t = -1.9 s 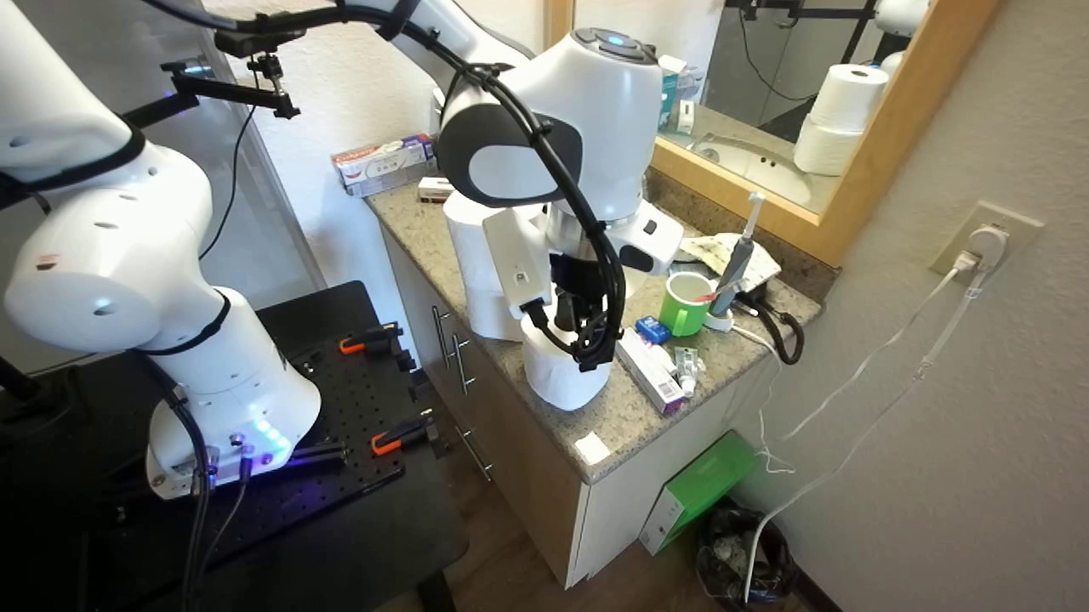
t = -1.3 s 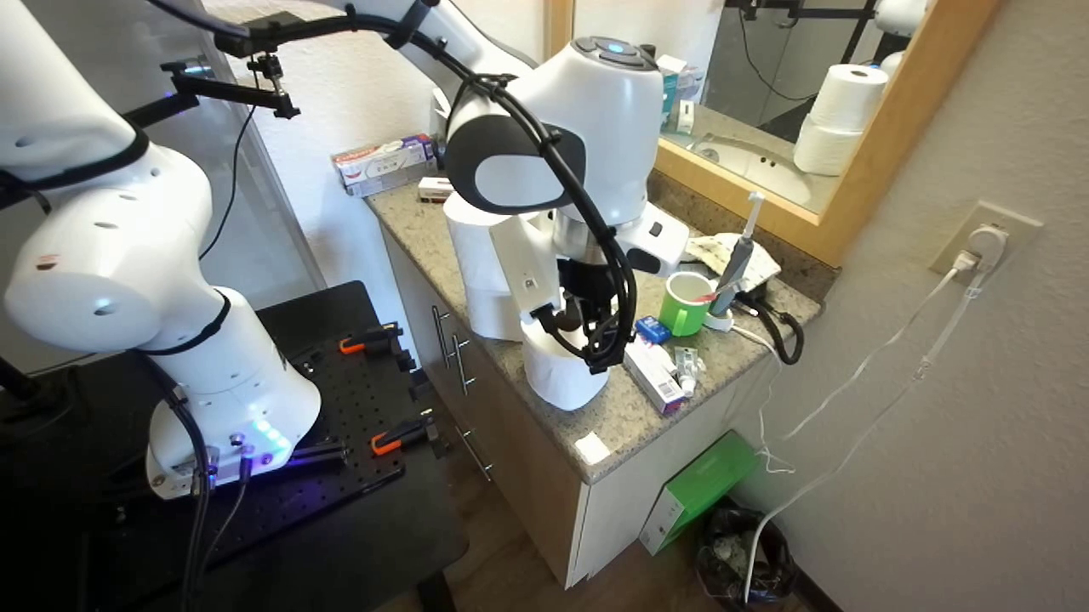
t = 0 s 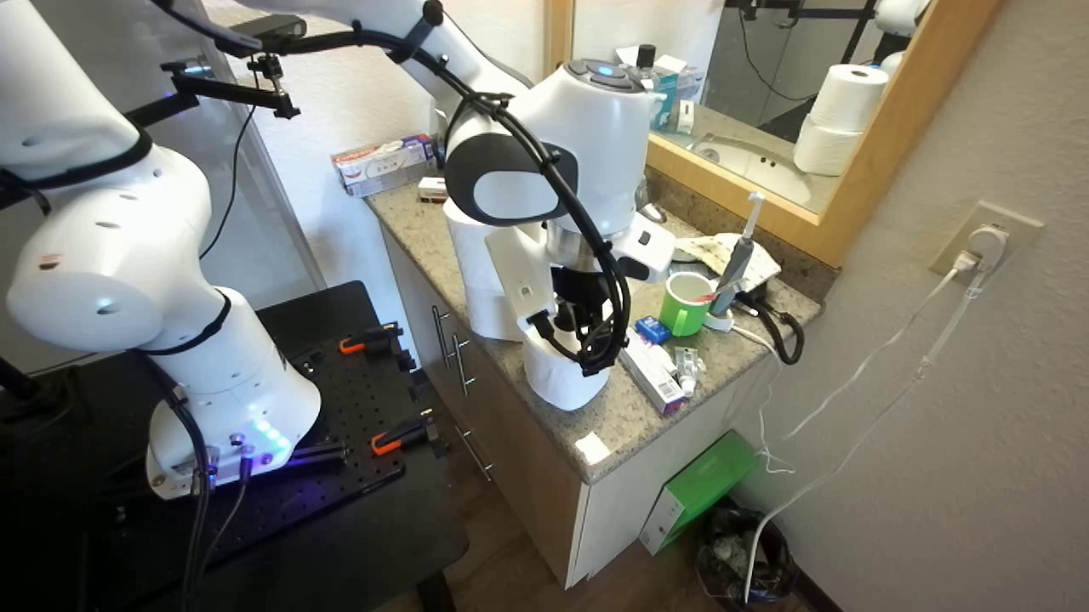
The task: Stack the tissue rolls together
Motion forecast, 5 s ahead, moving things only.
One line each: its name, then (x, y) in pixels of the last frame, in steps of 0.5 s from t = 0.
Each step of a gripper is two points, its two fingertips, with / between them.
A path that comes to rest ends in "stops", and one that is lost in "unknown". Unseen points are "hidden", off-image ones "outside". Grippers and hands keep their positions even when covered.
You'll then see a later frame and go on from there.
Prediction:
white tissue roll: (567, 359) (566, 359) (563, 358) (574, 352) (599, 324) (599, 298) (580, 224) (539, 102) (495, 48) (467, 47) (460, 68)
gripper: (591, 371)/(566, 325) (580, 373)/(561, 336) (578, 366)/(567, 346) (590, 358)/(580, 340) (622, 331)/(607, 314) (624, 314)/(609, 295) (608, 218)/(588, 200) (569, 71)/(546, 64) (518, 22)/(500, 20) (478, 26)/(464, 24) (482, 62)/(468, 56)

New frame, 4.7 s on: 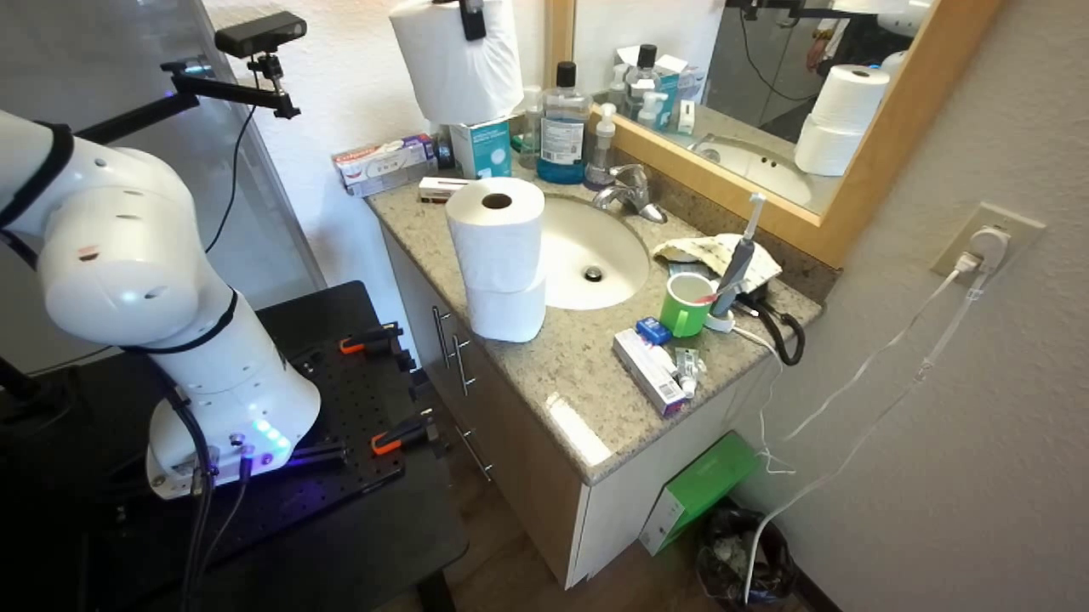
white tissue roll: (459, 51) (460, 76) (461, 102) (461, 120) (462, 126) (466, 142) (470, 152) (482, 156) stops
gripper: (478, 38)/(463, 34) (483, 70)/(469, 63) (481, 98)/(468, 89) (480, 114)/(468, 104) (481, 121)/(469, 111) (484, 138)/(473, 126) (486, 150)/(476, 139) (505, 147)/(493, 136) (513, 159)/(500, 147) stops

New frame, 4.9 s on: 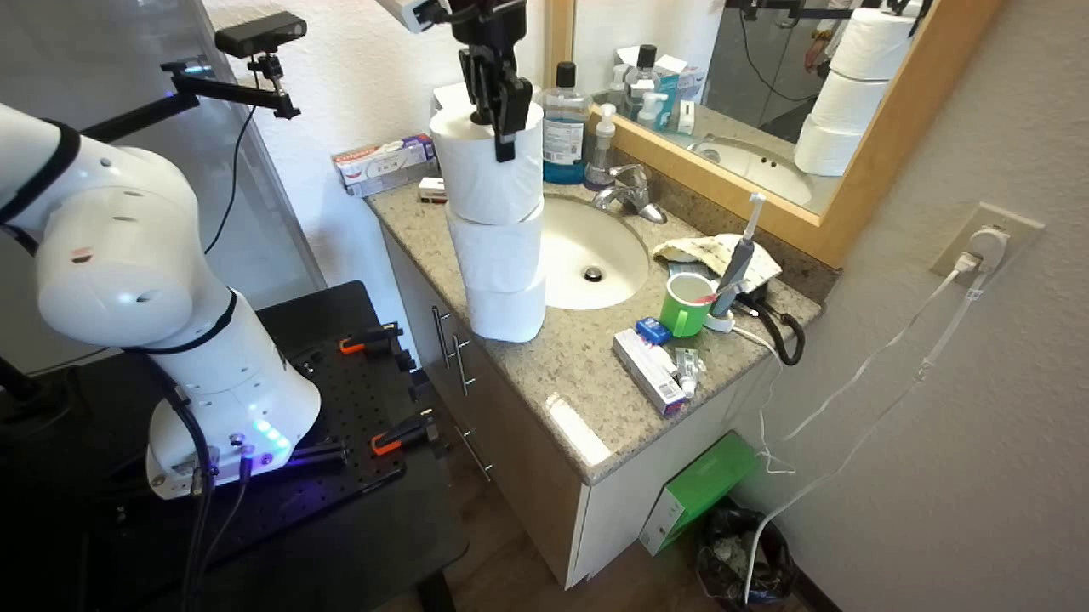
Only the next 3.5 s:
gripper: (507, 157)/(495, 146) (507, 154)/(490, 138) (504, 151)/(493, 141) (507, 150)/(490, 134) (507, 132)/(485, 113) (495, 107)/(478, 93) (463, 112)/(447, 97) (461, 115)/(439, 93)

